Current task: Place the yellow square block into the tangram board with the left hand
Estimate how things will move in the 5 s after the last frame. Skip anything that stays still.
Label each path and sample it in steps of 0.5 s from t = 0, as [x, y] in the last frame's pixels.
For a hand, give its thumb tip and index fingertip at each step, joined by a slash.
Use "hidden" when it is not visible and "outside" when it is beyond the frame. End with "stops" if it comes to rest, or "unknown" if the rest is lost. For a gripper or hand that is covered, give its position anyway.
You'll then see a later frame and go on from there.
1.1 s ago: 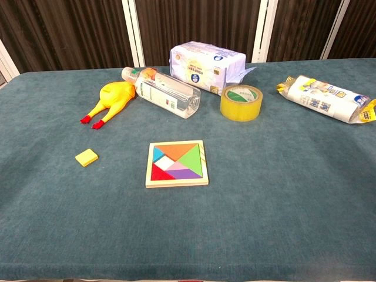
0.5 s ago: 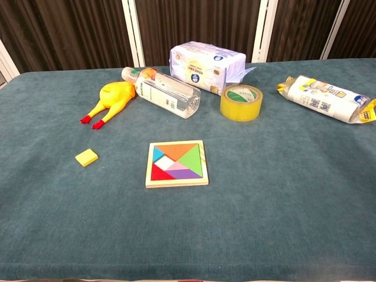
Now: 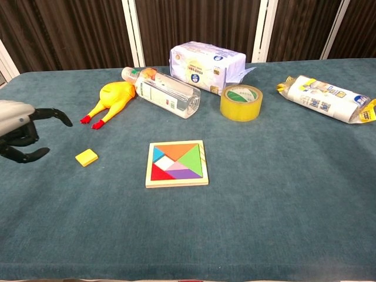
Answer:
yellow square block: [86, 157] [86, 157] [86, 157] [87, 157] [87, 157] [87, 157] [85, 157] [85, 156] [91, 153] [114, 152] [140, 156]
left robot hand: [48, 150]/[71, 125] [68, 160]/[89, 141] [70, 166]/[89, 149] [76, 164]/[94, 149] [82, 164]/[99, 150] [82, 166]/[97, 152] [81, 165]/[95, 153] [81, 163]/[94, 151] [87, 161]/[101, 148] [110, 161]/[124, 147] [137, 164]/[150, 151]

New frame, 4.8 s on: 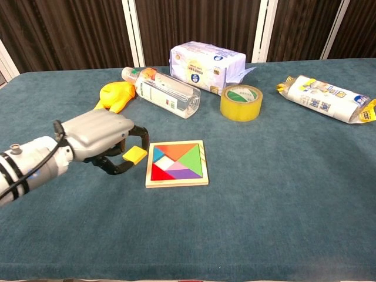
yellow square block: [135, 155] [148, 157] [157, 159] [161, 159] [163, 160] stops
left robot hand: [132, 163]/[145, 150] [145, 166]/[157, 152] [155, 167]/[167, 155] [158, 168]/[170, 156] [159, 169]/[172, 157] [159, 170]/[175, 153] [151, 166]/[171, 143] [136, 164]/[156, 144] [136, 172]/[153, 155] [141, 169]/[160, 150] [77, 149]/[101, 112]

